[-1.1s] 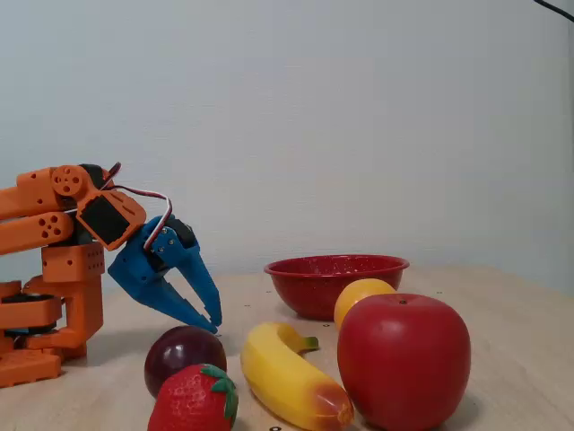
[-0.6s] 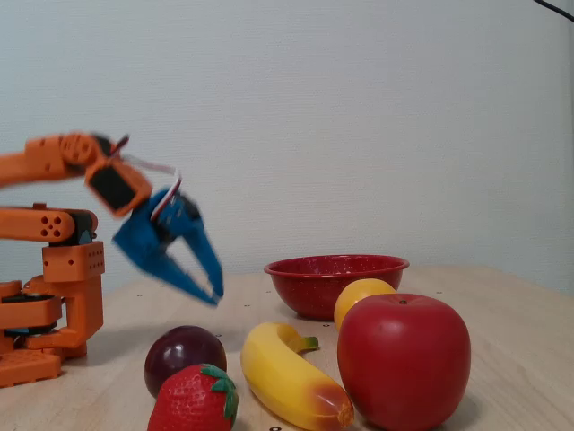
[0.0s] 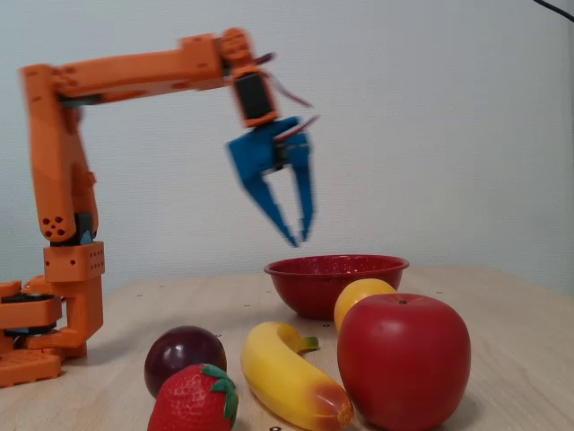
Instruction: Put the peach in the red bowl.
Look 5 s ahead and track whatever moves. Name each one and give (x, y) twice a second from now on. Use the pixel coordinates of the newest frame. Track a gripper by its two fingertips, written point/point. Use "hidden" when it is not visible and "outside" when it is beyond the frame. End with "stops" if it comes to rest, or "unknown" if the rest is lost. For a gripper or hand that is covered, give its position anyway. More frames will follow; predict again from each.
yellow-orange peach: (367, 311) (367, 311) (367, 311) (368, 311) (370, 311) (372, 311) (372, 311) (372, 311) (375, 309) (389, 198) (353, 190)
blue two-finger gripper: (296, 246)/(304, 240) (306, 266)/(405, 235) (311, 302)/(415, 278) (318, 332)/(425, 313) (331, 338)/(433, 316) (344, 343)/(441, 319) (342, 343)/(437, 320) (337, 341)/(429, 320) (344, 340)/(421, 319) (363, 237)/(428, 202) (329, 222)/(385, 190)

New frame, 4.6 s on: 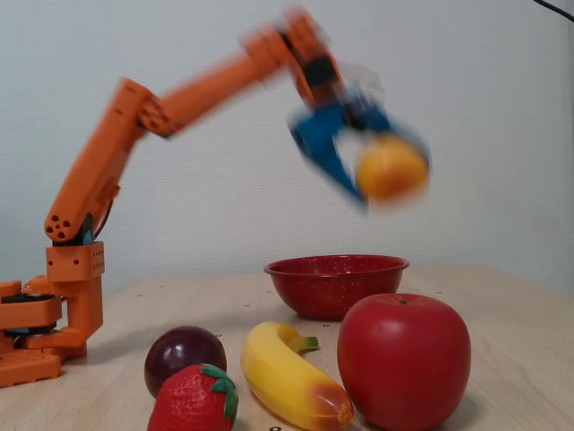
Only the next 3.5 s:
yellow-orange peach: (392, 170) (344, 195) (332, 228) (345, 266) (326, 282) (320, 282) (327, 283) (328, 283)
blue two-finger gripper: (367, 211)/(430, 172) (320, 224)/(374, 194) (304, 217)/(341, 196) (307, 195)/(322, 184) (256, 188)/(262, 179) (203, 275)/(207, 266) (205, 324)/(209, 316) (221, 327)/(224, 319)

